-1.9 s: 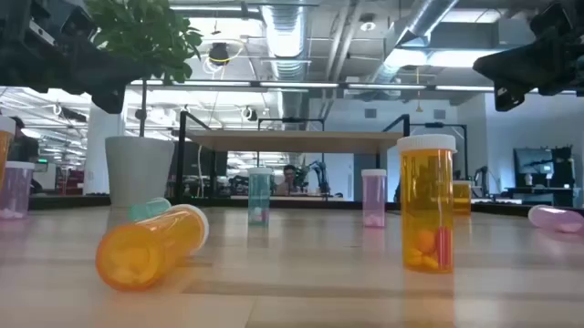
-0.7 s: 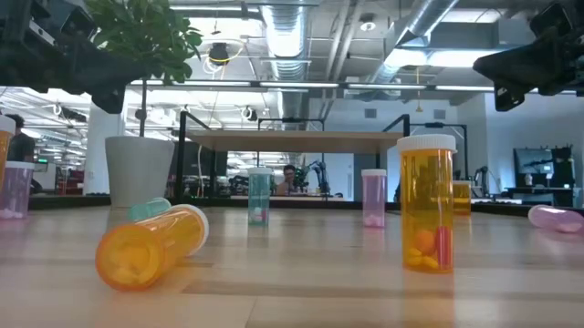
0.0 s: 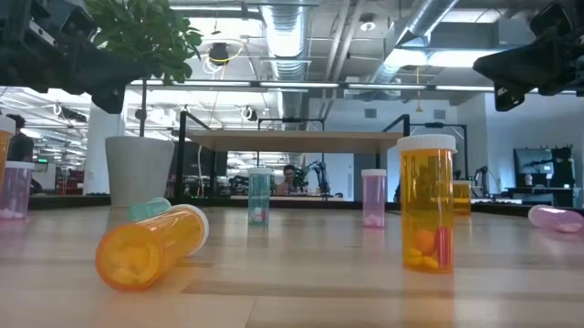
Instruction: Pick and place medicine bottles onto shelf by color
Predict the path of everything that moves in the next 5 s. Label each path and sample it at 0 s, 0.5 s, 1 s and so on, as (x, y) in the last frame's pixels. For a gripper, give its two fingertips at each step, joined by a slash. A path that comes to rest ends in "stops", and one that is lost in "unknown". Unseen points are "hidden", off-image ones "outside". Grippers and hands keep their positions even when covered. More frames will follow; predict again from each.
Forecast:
robot's right gripper: (478, 69)/(474, 72) (478, 69)/(474, 72) (478, 69)/(474, 72) (478, 69)/(474, 72) (478, 69)/(474, 72) (478, 69)/(474, 72) (478, 69)/(474, 72) (478, 67)/(474, 71) (478, 63)/(474, 67) (476, 57)/(472, 61) (477, 21)/(474, 26)

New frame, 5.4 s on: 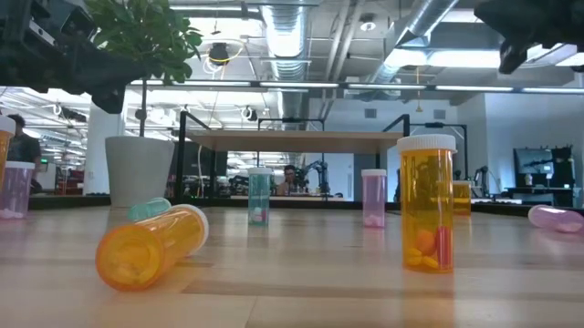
robot's right gripper: (478, 4)/(474, 10) outside/(458, 3) outside outside/(457, 1) outside outside/(436, 2) (449, 55)/(448, 59) (439, 72)/(437, 84) (401, 98)/(400, 112) (383, 130)/(383, 149) (365, 176)/(368, 183)

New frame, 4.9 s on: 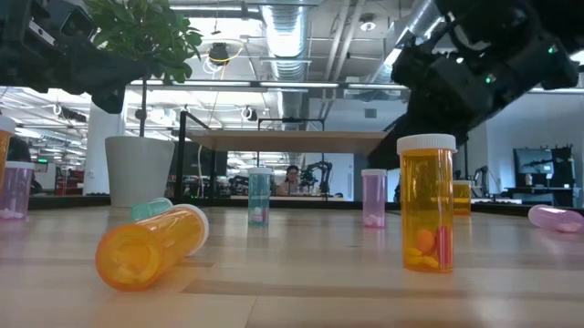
pink pill bottle with white cap: (374, 198) (374, 198) (374, 198) (373, 193) (357, 123) (350, 82) (354, 101) (357, 124) (357, 128) stops
robot's right gripper: (367, 167)/(369, 176) (363, 186)/(366, 191) (363, 187)/(366, 191) (364, 186)/(366, 189) (348, 98)/(351, 107) (341, 64)/(347, 70) (349, 102)/(357, 106) (348, 122)/(356, 125) (347, 122)/(358, 126) (350, 121)/(362, 125) (362, 99)/(373, 105)

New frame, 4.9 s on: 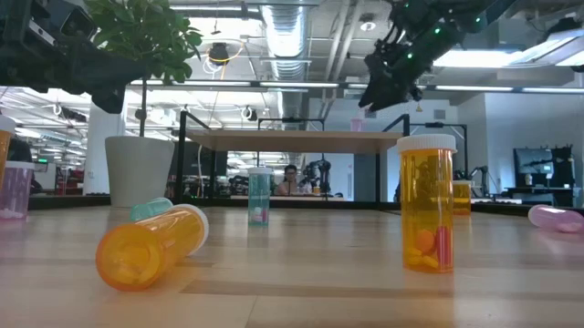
robot's right gripper: (359, 103)/(370, 108) (367, 71)/(375, 82) outside/(368, 11) outside outside/(392, 0) outside outside/(381, 3) outside/(373, 14) outside/(371, 17) outside/(370, 18) outside/(365, 26)

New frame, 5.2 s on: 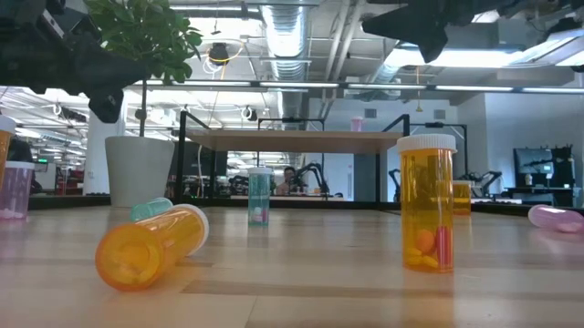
robot's left gripper: (150, 74)/(150, 74) (150, 49)/(150, 49) (160, 76)/(160, 76) (168, 66)/(168, 66) (174, 97)/(169, 85) (170, 86)/(162, 70) (169, 87)/(157, 65) (157, 114)/(142, 92) (104, 114)/(91, 96) (61, 129)/(40, 112) (45, 138)/(25, 125)

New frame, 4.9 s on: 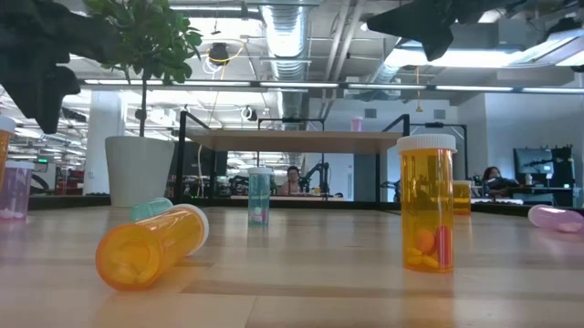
pink pill bottle with white cap: (16, 191) (16, 191) (16, 191) (20, 188) (81, 123) (170, 71) (232, 57) (251, 52) stops
robot's left gripper: (49, 132)/(30, 118) (24, 167)/(4, 158) (21, 179)/(2, 173) (18, 177)/(11, 174) (83, 112)/(76, 102) (178, 53)/(173, 42) (237, 51)/(230, 42) (245, 46)/(238, 37) (248, 43)/(241, 33) (252, 47)/(243, 32) outside
robot's right gripper: outside/(370, 26) outside/(370, 26) outside/(370, 26) outside/(370, 26) outside/(367, 19) outside (279, 4)/(287, 30) (240, 34)/(250, 59) (236, 41)/(245, 60) (239, 48)/(245, 61) (237, 40)/(242, 54)

